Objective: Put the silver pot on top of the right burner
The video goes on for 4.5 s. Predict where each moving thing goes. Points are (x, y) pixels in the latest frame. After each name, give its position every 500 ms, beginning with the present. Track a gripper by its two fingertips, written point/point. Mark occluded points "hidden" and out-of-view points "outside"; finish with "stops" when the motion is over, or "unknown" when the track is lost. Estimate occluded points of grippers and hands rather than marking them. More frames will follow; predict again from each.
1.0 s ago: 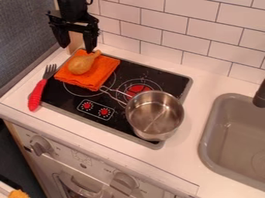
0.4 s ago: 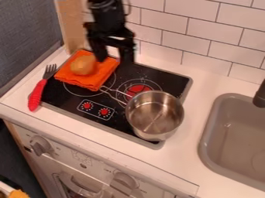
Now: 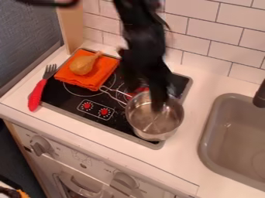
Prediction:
silver pot: (153, 115) (153, 115) (154, 115) (154, 112) (152, 94) (163, 72) (161, 72) (155, 77) (152, 74) (152, 74)
black robot gripper: (132, 91)/(157, 111) (150, 125)/(171, 150) (154, 132)/(168, 150) (161, 129)/(167, 142) (161, 111)/(165, 122) (172, 85)/(176, 94) (168, 84)/(173, 94) (160, 88)/(166, 101) (149, 80)/(162, 97) (129, 68)/(151, 84)

